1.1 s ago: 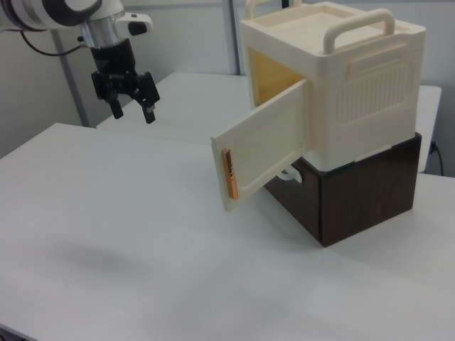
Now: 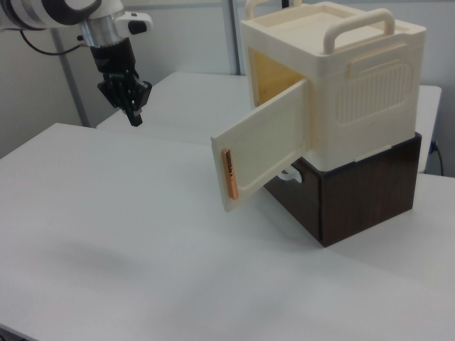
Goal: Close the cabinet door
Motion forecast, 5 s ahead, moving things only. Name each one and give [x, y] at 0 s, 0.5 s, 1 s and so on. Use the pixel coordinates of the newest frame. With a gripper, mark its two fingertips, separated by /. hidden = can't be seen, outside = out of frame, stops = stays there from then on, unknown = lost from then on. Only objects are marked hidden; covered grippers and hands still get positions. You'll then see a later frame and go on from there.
cream cabinet door with copper handle: [262, 144] [262, 144] [262, 144] [262, 144] [262, 144] [263, 135] [264, 121] [264, 107] [268, 102] [274, 100] [278, 98]
gripper: [139, 124]/[137, 124] [145, 99]/[145, 99] [161, 73]/[161, 73] [208, 88]/[208, 88] [249, 113]/[249, 113] [259, 139]/[259, 139] [241, 101]/[241, 101] [265, 87]/[264, 87] [278, 88]/[278, 87] [288, 84]/[287, 84] [284, 87]/[284, 87]

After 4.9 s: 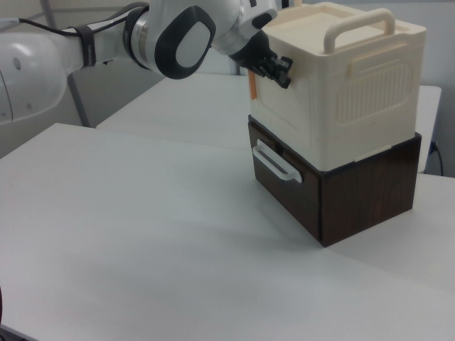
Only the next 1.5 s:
gripper: [287, 84]/[287, 84] [220, 116]/[220, 116] [151, 129]/[149, 129] [161, 128]/[133, 128]

